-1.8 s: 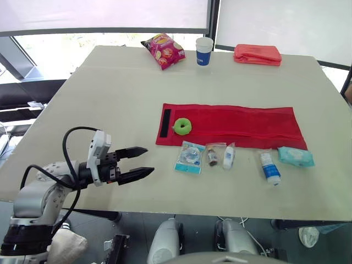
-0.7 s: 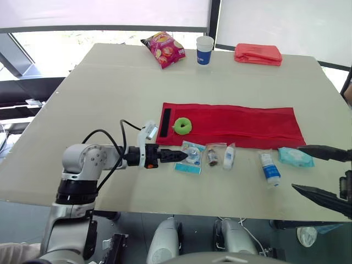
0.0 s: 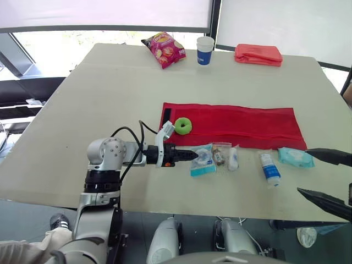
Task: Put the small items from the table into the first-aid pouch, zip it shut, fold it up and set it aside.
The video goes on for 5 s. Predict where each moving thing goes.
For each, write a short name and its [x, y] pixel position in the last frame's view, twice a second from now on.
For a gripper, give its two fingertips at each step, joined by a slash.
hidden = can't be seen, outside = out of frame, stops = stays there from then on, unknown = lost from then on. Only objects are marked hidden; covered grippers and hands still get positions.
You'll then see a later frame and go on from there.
clear and blue plastic packet: [202, 160] [203, 160] [205, 159] [212, 158] [217, 160] [221, 162] [215, 158] [211, 148] [214, 137] [227, 139] [246, 148]
small brown vial in clear bag: [219, 156] [220, 156] [221, 156] [225, 156] [227, 156] [230, 156] [228, 155] [226, 155] stops
small white wrapped roll: [233, 158] [234, 158] [235, 159] [236, 159] [238, 160] stops
left gripper: [197, 155]/[199, 156] [199, 155]/[200, 156] [202, 154]/[203, 155] [211, 149]/[212, 151] [212, 152]/[213, 153] [213, 154]/[214, 155] [208, 147]/[208, 148] [205, 136]/[205, 137] [205, 127]/[206, 128] [199, 115]/[203, 118] [188, 101]/[198, 107]
right gripper: [297, 188]/[305, 151] [295, 188]/[303, 151] [292, 189]/[301, 152] [287, 191]/[298, 154] [282, 192]/[295, 156] [277, 193]/[292, 157] [263, 183]/[278, 153] [230, 161]/[245, 147] [214, 142]/[222, 140] [227, 142]/[230, 142] [246, 151]/[249, 151]

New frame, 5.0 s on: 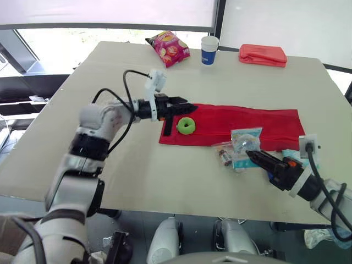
red fabric first-aid pouch: [234, 127] [234, 127] [233, 127] [230, 129] [231, 129] [231, 129] [232, 129] [236, 127] [236, 124] [232, 124] [227, 123]
green plush donut zipper pull: [186, 125] [187, 127] [185, 132] [172, 150] [177, 152] [178, 152] [179, 152] [180, 152] [181, 153] [179, 156] [179, 158]
clear and blue plastic packet: [246, 148] [250, 145] [251, 143] [245, 142] [240, 146] [234, 145] [228, 144] [205, 140] [195, 142] [190, 137] [188, 136]
small brown vial in clear bag: [225, 156] [225, 156] [225, 156] [225, 156] [225, 157] [226, 157] [227, 157] hidden [215, 159] [211, 158] [209, 157]
left gripper: [188, 101]/[198, 107] [188, 113]/[193, 118] [184, 126]/[186, 130] [174, 137]/[176, 143] [185, 123]/[187, 131] [185, 128]/[187, 134] [186, 134]/[187, 136] [193, 130]/[194, 132] [196, 129]/[198, 132] [191, 131]/[193, 134] [188, 132]/[190, 135]
right gripper: [246, 151]/[249, 151] [248, 149]/[252, 148] [249, 146]/[252, 146] [243, 146]/[247, 146] [239, 150]/[242, 149] [233, 149]/[236, 149] [227, 148]/[230, 148] [204, 143]/[207, 143] [195, 142]/[198, 141] [192, 137]/[195, 135] [192, 137]/[195, 135]

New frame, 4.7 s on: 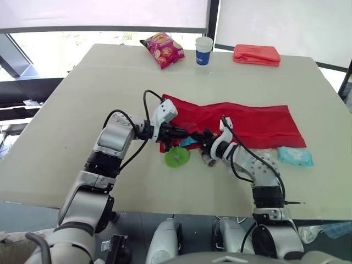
red fabric first-aid pouch: [230, 125] [225, 121] [219, 117] [216, 116] [215, 117] [211, 115] [215, 118] [212, 118] [212, 122] [200, 117] [207, 117]
green plush donut zipper pull: [177, 157] [180, 159] [184, 160] [179, 159] [178, 161] [172, 156] [173, 162] [175, 161] [173, 163] [149, 142] [154, 140]
clear and blue plastic packet: [188, 135] [189, 137] [190, 139] [184, 136] [185, 139] [177, 131] [181, 134] [176, 128] [177, 131] [157, 114] hidden
small brown vial in clear bag: [208, 157] [209, 157] [210, 158] hidden [198, 156] [191, 152] [195, 155] [192, 153] [196, 161] [196, 161] [201, 162]
white bottle with blue label: [269, 168] hidden hidden [269, 168] [269, 168] [265, 166] [268, 167] [263, 164] [269, 168] [269, 169] [275, 173]
left gripper: [188, 132]/[190, 135] [188, 132]/[190, 135] [188, 132]/[189, 135] [189, 133]/[190, 136] [188, 135]/[190, 137] [183, 129]/[185, 132] [186, 136]/[188, 139] [182, 131]/[184, 135] [178, 137]/[180, 140] [154, 122]/[156, 124] [196, 113]/[201, 126]
right gripper: [190, 135]/[193, 133] [193, 138]/[196, 136] [196, 141]/[198, 139] [188, 139]/[191, 137] [187, 145]/[190, 142] [178, 138]/[180, 136] [187, 141]/[190, 139] [176, 135]/[179, 133] [205, 138]/[217, 119] [277, 162]/[295, 136] [276, 168]/[296, 142]

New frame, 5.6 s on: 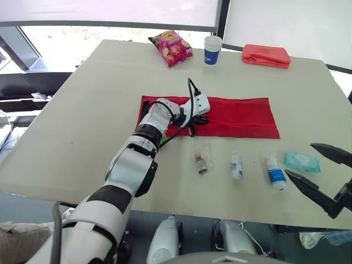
red fabric first-aid pouch: [207, 117] [211, 125] [213, 129] [212, 130] [210, 128] [212, 128] [213, 129] [213, 128] [214, 129] [215, 131] [215, 134]
green plush donut zipper pull: [155, 140] [156, 144] [157, 146] [156, 147] [156, 146] [158, 147] [161, 147] [164, 150] [166, 152] [167, 157] [167, 163]
white bottle with blue label: [276, 173] [278, 173] [279, 174] [278, 174] [277, 174] [278, 174] [279, 174] [257, 148] [226, 135] [213, 135] [207, 130]
left gripper: [207, 119]/[209, 122] [208, 125]/[210, 128] [208, 129]/[210, 132] [205, 131]/[206, 134] [204, 129]/[206, 131] [206, 127]/[208, 130] [208, 126]/[210, 129] [211, 125]/[213, 128] [213, 126]/[215, 128] [213, 128]/[215, 130] [213, 130]/[215, 133]
right gripper: [284, 169]/[310, 144] [274, 172]/[296, 146] [268, 173]/[290, 148] [269, 173]/[292, 152] [322, 201]/[342, 179] [310, 197]/[329, 182] [281, 184]/[300, 178] [251, 154]/[264, 153] [225, 143]/[234, 140] [212, 144]/[221, 140] [204, 138]/[213, 135]

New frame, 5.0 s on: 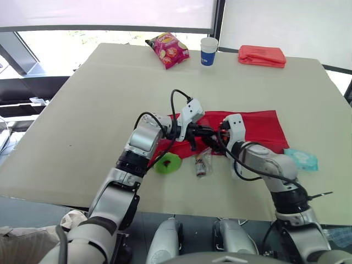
green plush donut zipper pull: [167, 163] [164, 161] [167, 160] [163, 159] [160, 159] [158, 157] [161, 155] [164, 155] [164, 156] [167, 160] [168, 165]
small white wrapped roll: [235, 166] [233, 166] [230, 163] [232, 165] [233, 166] [235, 167] [236, 168] [235, 167] [230, 151] [223, 141] [222, 136]
left gripper: [213, 130]/[215, 133] [211, 129]/[213, 133] [213, 128]/[216, 131] [210, 128]/[212, 131] [206, 128]/[208, 131] [205, 128]/[207, 130] [207, 125]/[210, 128] [210, 125]/[212, 128] [212, 129]/[214, 132] [214, 130]/[216, 133] [215, 135]/[218, 138]
right gripper: [204, 138]/[213, 135] [227, 149]/[234, 143] [211, 136]/[214, 134] [250, 163]/[259, 151] [290, 190]/[305, 169] [295, 198]/[313, 177] [247, 177]/[267, 170] [223, 170]/[243, 168] [225, 161]/[235, 160] [221, 148]/[229, 146] [215, 145]/[225, 141]

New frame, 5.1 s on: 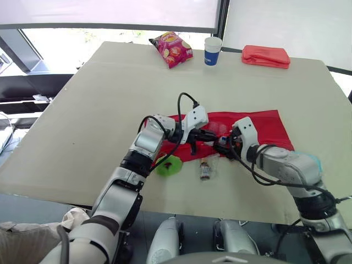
red fabric first-aid pouch: [218, 135] [217, 135] [215, 136] [213, 137] [210, 136] [207, 134] [198, 130] [201, 129] [203, 129] [204, 129] [216, 135]
green plush donut zipper pull: [168, 166] [168, 165] [171, 170] [173, 175] [167, 173] [161, 172] [152, 163] [153, 161] [155, 161] [156, 161] [164, 166]
small brown vial in clear bag: [207, 168] [205, 168] [206, 169] [207, 169] [206, 170] [205, 170] [205, 170] [207, 170] [231, 169] [259, 167] [234, 151]
small white wrapped roll: [222, 135] [221, 134] [218, 130] [216, 127] [213, 125] [210, 124] [203, 121] [205, 120] [208, 120] [210, 121] [222, 127]
white bottle with blue label: [212, 133] [211, 132] [209, 132] [208, 131] [204, 128] [201, 125] [193, 120] [196, 118] [198, 119] [200, 120] [212, 126]
left gripper: [216, 136]/[218, 139] [215, 134]/[217, 136] [215, 134]/[217, 137] [213, 134]/[215, 137] [206, 134]/[208, 137] [199, 134]/[201, 137] [190, 129]/[193, 131] [194, 128]/[196, 130] [197, 129]/[200, 132] [201, 130]/[203, 133] [213, 134]/[216, 137]
right gripper: [213, 145]/[224, 140] [226, 148]/[229, 147] [221, 143]/[223, 142] [218, 141]/[222, 138] [228, 152]/[235, 141] [238, 163]/[249, 145] [253, 188]/[268, 166] [212, 178]/[229, 167] [226, 174]/[239, 166] [255, 172]/[264, 166] [228, 158]/[238, 153]

